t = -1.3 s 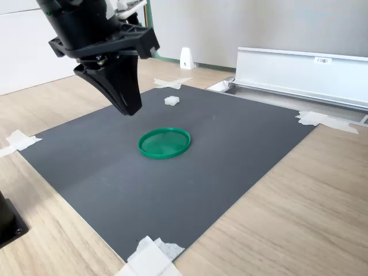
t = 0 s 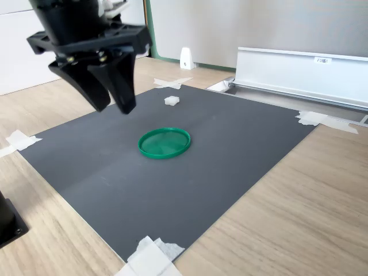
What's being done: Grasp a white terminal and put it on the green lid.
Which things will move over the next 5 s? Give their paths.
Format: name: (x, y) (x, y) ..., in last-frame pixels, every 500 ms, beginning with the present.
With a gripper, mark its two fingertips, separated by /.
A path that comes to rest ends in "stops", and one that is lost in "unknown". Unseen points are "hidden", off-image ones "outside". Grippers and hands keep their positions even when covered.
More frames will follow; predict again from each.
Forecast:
white terminal block: (172, 101) (172, 101) (172, 101) (172, 101) (172, 101) (172, 101) (172, 101) (172, 101) (172, 101) (173, 101) (174, 72)
gripper: (107, 100)/(133, 104) (140, 47)/(177, 46) (158, 22)/(187, 22) (162, 35)/(187, 39) (155, 66)/(176, 73) (161, 76)/(182, 82) (163, 87)/(183, 94) (163, 92)/(183, 99) (164, 95)/(183, 102) (169, 98)/(181, 102) (171, 70)/(186, 70)

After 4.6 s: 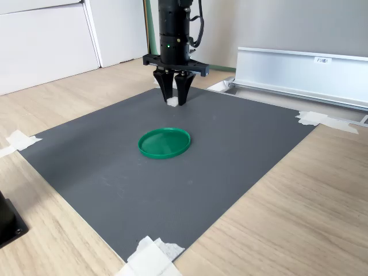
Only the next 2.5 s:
white terminal block: (174, 101) (174, 65) (164, 93) (164, 122) (165, 132) (165, 138)
gripper: (169, 98)/(181, 102) (169, 61)/(185, 59) (155, 92)/(176, 89) (151, 125)/(172, 121) (155, 136)/(175, 132) (147, 114)/(183, 104)

